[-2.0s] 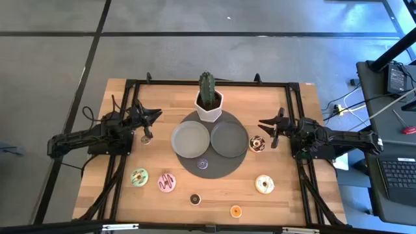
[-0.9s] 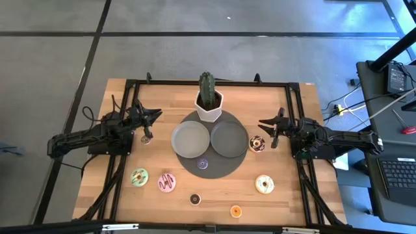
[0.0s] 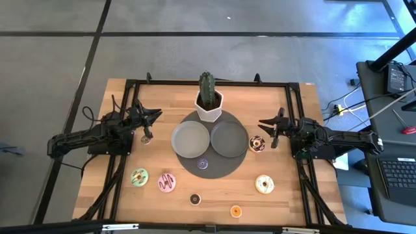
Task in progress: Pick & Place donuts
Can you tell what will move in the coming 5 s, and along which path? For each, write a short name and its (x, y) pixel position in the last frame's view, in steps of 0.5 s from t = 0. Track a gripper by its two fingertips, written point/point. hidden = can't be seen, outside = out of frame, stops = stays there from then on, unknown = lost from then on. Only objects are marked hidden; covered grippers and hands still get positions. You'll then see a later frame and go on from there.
chocolate donut with white drizzle: (257, 144) (257, 144) (257, 144) (257, 144) (257, 144) (257, 144) (257, 144) (254, 139) (245, 130) (237, 127) (233, 133)
robot's right gripper: (258, 125)/(259, 121) (258, 125)/(259, 121) (258, 125)/(259, 121) (258, 126)/(258, 124) (257, 128)/(259, 122) (258, 137)/(263, 130) (256, 142)/(262, 136) (254, 139)/(256, 137) (249, 122)/(251, 120) (232, 127)/(233, 126) (230, 132)/(231, 131)

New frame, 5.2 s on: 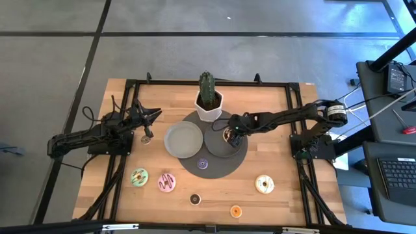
robot's left gripper: (161, 109)/(162, 111) (161, 109)/(162, 111) (162, 110)/(162, 112) (161, 110)/(162, 113) (160, 107)/(163, 113) (159, 108)/(162, 114) (154, 126)/(156, 131) (144, 133)/(146, 138) (144, 136)/(146, 139) (143, 138)/(143, 138) (167, 128)/(167, 128)
robot's right gripper: (232, 132)/(233, 130) (233, 133)/(236, 128) (247, 130)/(251, 124) (255, 132)/(258, 126) stops

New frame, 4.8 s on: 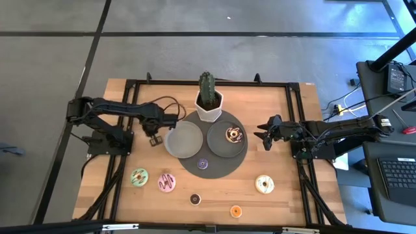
pink striped donut: (166, 183) (166, 183) (166, 183) (166, 183) (166, 183) (166, 183) (166, 183) (166, 183) (166, 183) (167, 182) (178, 176)
robot's left gripper: (150, 130)/(150, 131) (175, 129)/(175, 130) (176, 130)/(176, 131) (175, 128)/(176, 131) (175, 129)/(175, 133) (176, 166)/(174, 171) (171, 175)/(169, 180) (171, 174)/(169, 180) (171, 174)/(169, 181) (170, 177)/(169, 179) (180, 170)/(180, 171)

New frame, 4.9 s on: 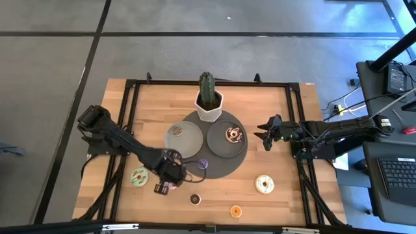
pink striped donut: (170, 181) (207, 156) (217, 140) (217, 136) stops
robot's left gripper: (173, 176)/(173, 176) (211, 150)/(211, 150) (217, 136)/(217, 136) (215, 131)/(216, 132) (214, 128)/(216, 130) (213, 125)/(217, 130) (205, 129)/(207, 136) (193, 130)/(196, 136) stops
robot's right gripper: (254, 133)/(257, 127) (254, 133)/(257, 127) (254, 133)/(257, 127) (254, 133)/(257, 127) (254, 133)/(257, 127) (254, 133)/(257, 127) (255, 155)/(254, 147) (266, 183)/(267, 175) (268, 186)/(269, 177) (266, 183)/(267, 175) (267, 181)/(267, 177)

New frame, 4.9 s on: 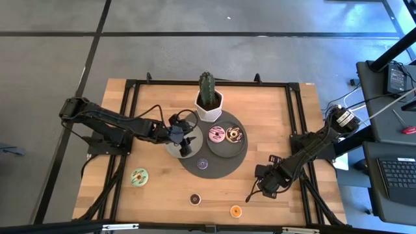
white frosted donut: (265, 183) (242, 166) (229, 152) (226, 147) stops
robot's left gripper: (193, 131)/(196, 137) (193, 130)/(195, 137) (193, 131)/(195, 137) (193, 131)/(195, 137) (193, 131)/(196, 138) (194, 132)/(196, 138) (195, 136)/(197, 143) (195, 139)/(197, 145) (200, 149)/(201, 156) (205, 158)/(205, 164) (204, 157)/(204, 162)
robot's right gripper: (266, 181)/(267, 176) (246, 168)/(246, 167) (229, 144)/(229, 142) (228, 144)/(228, 143) (228, 145)/(229, 141) (227, 144)/(228, 138) (225, 146)/(226, 141) (223, 146)/(224, 140) (227, 148)/(228, 142) (241, 140)/(243, 135) (241, 141)/(243, 135)

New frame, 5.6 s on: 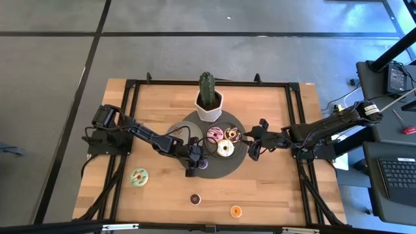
small purple donut: (202, 164) (204, 163) (198, 152) (190, 138) (186, 132) stops
robot's left gripper: (204, 158)/(204, 162) (204, 160)/(204, 161) (192, 141)/(192, 141) (186, 131)/(186, 131) (185, 130)/(186, 131) (185, 130)/(186, 131) (185, 130)/(187, 133) (184, 128)/(187, 132) (181, 147)/(182, 152) (152, 164)/(155, 167) (137, 171)/(141, 173)

